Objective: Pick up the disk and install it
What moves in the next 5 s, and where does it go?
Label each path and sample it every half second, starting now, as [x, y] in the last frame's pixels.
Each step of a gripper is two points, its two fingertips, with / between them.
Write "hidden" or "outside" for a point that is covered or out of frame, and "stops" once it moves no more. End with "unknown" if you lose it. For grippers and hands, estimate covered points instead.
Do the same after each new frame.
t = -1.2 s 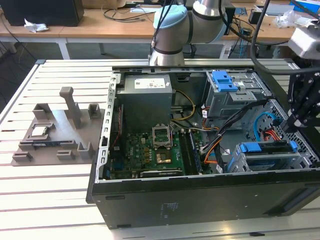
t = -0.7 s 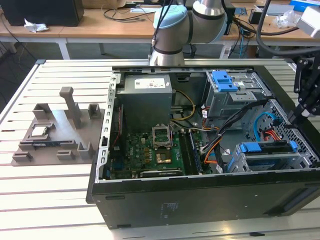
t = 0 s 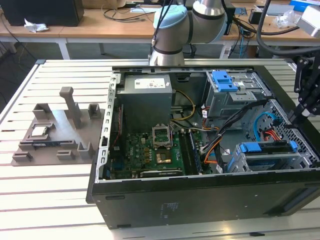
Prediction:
black robot gripper: [289, 120]/[292, 124] [288, 116]/[295, 125] [286, 115]/[295, 127] [282, 118]/[289, 127] [279, 121]/[284, 127] [275, 124]/[279, 128] [274, 128]/[276, 131] [275, 136]/[278, 139] [273, 140]/[276, 142] [272, 141]/[274, 144] [270, 142]/[273, 145]

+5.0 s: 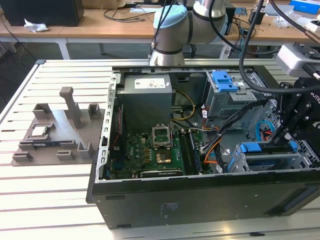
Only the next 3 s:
black robot gripper: [270, 142]/[273, 145] [269, 143]/[272, 146] [269, 144]/[271, 147] [268, 143]/[270, 145] [266, 141]/[269, 144] [269, 137]/[272, 140] [274, 129]/[276, 132]

